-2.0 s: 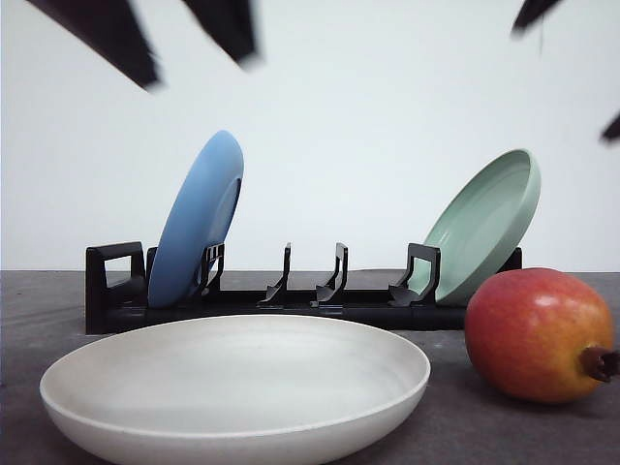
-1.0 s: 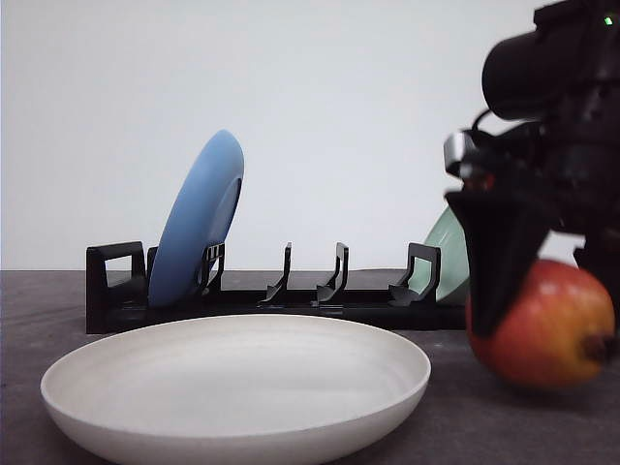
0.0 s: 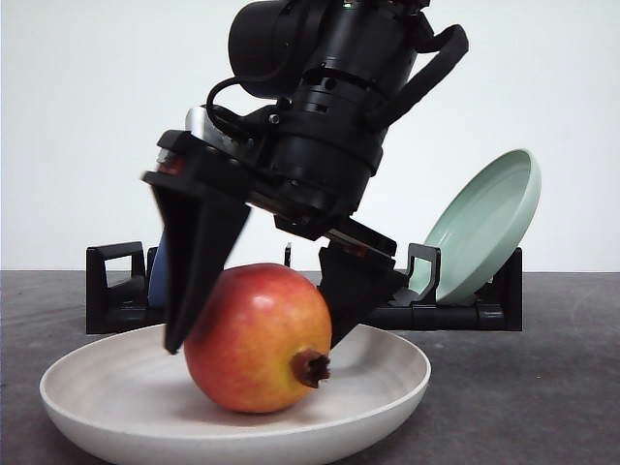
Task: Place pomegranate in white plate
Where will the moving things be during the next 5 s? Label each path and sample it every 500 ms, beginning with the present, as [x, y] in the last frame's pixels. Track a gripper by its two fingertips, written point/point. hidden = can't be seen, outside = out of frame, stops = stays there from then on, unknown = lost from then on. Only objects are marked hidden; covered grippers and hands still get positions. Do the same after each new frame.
robot's right gripper: [162, 366]/[273, 387] [266, 182]/[362, 230] outside outside outside outside outside outside outside outside outside

